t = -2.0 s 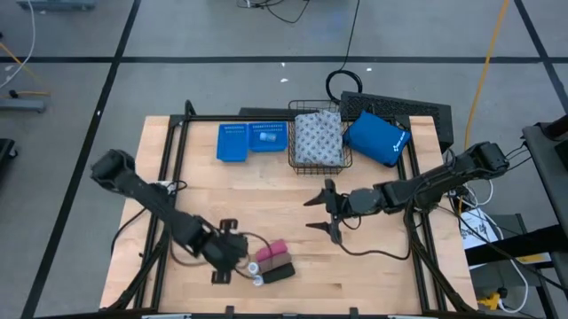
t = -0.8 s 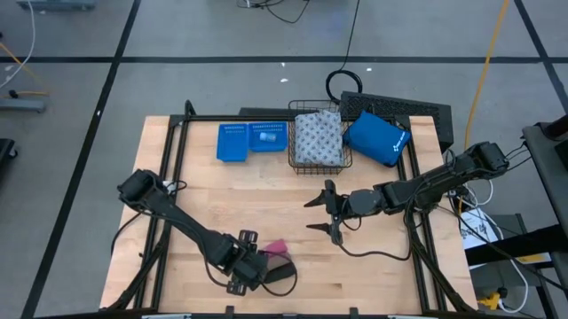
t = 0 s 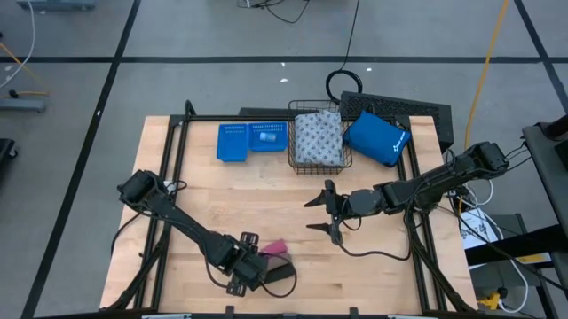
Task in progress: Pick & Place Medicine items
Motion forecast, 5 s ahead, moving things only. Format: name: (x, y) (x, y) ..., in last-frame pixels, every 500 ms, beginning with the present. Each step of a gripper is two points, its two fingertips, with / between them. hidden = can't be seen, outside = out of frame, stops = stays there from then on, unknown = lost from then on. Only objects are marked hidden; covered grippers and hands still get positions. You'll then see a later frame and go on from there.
robot's left gripper: (255, 259)/(251, 274) (256, 261)/(254, 271) (255, 254)/(252, 263) (257, 203)/(257, 214) (254, 135)/(257, 143) (252, 128)/(255, 134) (251, 128)/(255, 134) (254, 128)/(258, 134) (255, 130)/(259, 135) (256, 132)/(261, 137) (258, 137)/(262, 142)
robot's right gripper: (306, 225)/(305, 207) (306, 225)/(305, 206) (306, 225)/(305, 207) (306, 225)/(305, 206) (317, 211)/(315, 191) (336, 204)/(334, 184) (335, 188)/(336, 167) stops

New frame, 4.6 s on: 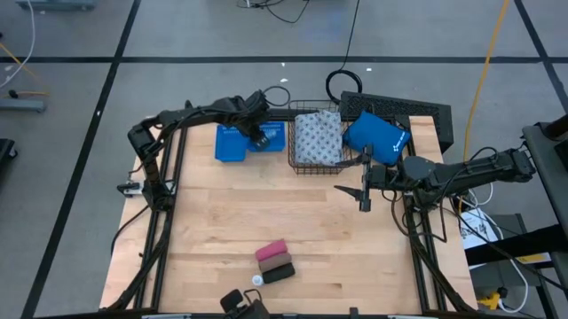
robot's left gripper: (257, 133)/(261, 138) (258, 138)/(262, 143) (258, 135)/(264, 143) (259, 131)/(265, 140) (256, 117)/(263, 127) (259, 178)/(256, 193) (263, 230)/(258, 247) (257, 270)/(250, 286) (261, 277)/(255, 293) stops

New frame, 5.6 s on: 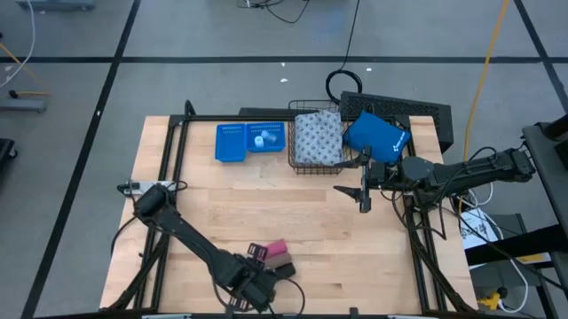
small white medicine bottle: hidden (272, 236) (272, 163) (272, 139) hidden hidden hidden hidden hidden hidden (282, 145)
robot's left gripper: (259, 271)/(255, 280) (267, 225)/(268, 235) (268, 158)/(270, 167) (266, 118)/(270, 125) (271, 130)/(274, 136) (275, 134)/(278, 140) (278, 142)/(281, 148) (280, 143)/(283, 149) (280, 142)/(283, 150) (279, 140)/(284, 151) (279, 127)/(284, 139)

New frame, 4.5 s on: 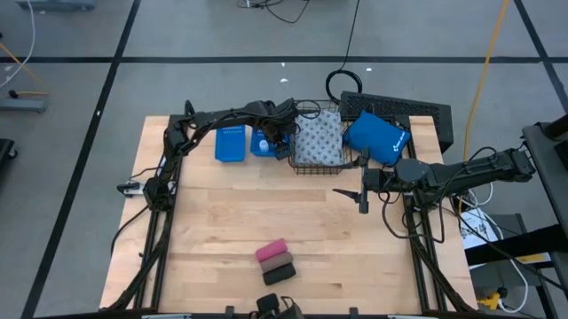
black bandage roll: (280, 274) (280, 274) (280, 274) (280, 274) (280, 274) (280, 274) (280, 274) (280, 274) (278, 274) (278, 271) (295, 222)
robot's left gripper: (279, 140)/(284, 151) (279, 126)/(284, 138) (263, 124)/(268, 138) (240, 156)/(240, 173) (215, 166)/(215, 183) (205, 165)/(205, 182) (205, 165)/(205, 182) (205, 165)/(205, 182) (205, 165)/(205, 182) (205, 165)/(205, 182) (222, 189)/(215, 206)
robot's right gripper: (333, 188)/(334, 168) (333, 188)/(334, 168) (333, 188)/(334, 169) (333, 187)/(334, 168) (336, 186)/(336, 168) (329, 193)/(328, 176) (295, 255)/(290, 236) (292, 280)/(287, 264) (288, 275)/(286, 263) (288, 267)/(288, 265) (307, 220)/(307, 218)

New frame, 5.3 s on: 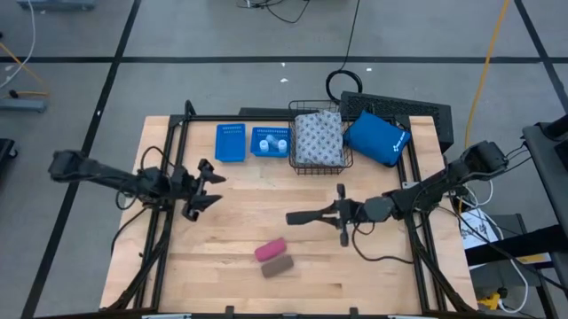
black bandage roll: (302, 217) (300, 212) (300, 214) (300, 214) (300, 213) (295, 207) (280, 191) (259, 170) (238, 149) (236, 144) (235, 144)
robot's left gripper: (228, 180)/(222, 197) (269, 193)/(265, 211) (296, 210)/(293, 227) (304, 203)/(303, 221) (306, 197)/(307, 214) (306, 204)/(306, 211) (275, 179)/(277, 184) (231, 145)/(236, 147) (230, 131)/(236, 131) (236, 134)/(241, 134) (236, 134)/(242, 133)

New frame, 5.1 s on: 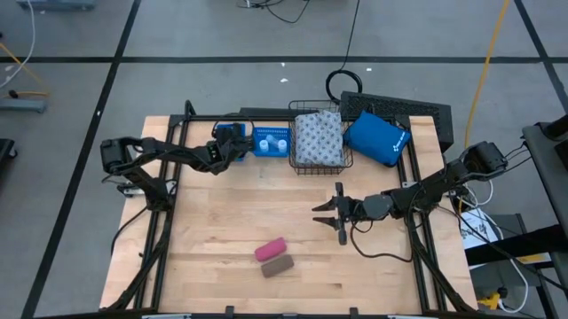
pink bandage roll: (271, 249) (271, 249) (271, 249) (271, 249) (271, 249) (271, 249) (272, 250) hidden hidden (246, 175) hidden
robot's left gripper: (237, 134)/(242, 133) (236, 133)/(242, 133) (236, 135)/(246, 134) (261, 141)/(267, 146) (271, 223)/(268, 233) (268, 228)/(271, 247) (272, 238)/(274, 257) (273, 239)/(275, 250) (273, 230)/(275, 236) (247, 170)/(252, 176) (219, 128)/(226, 130)

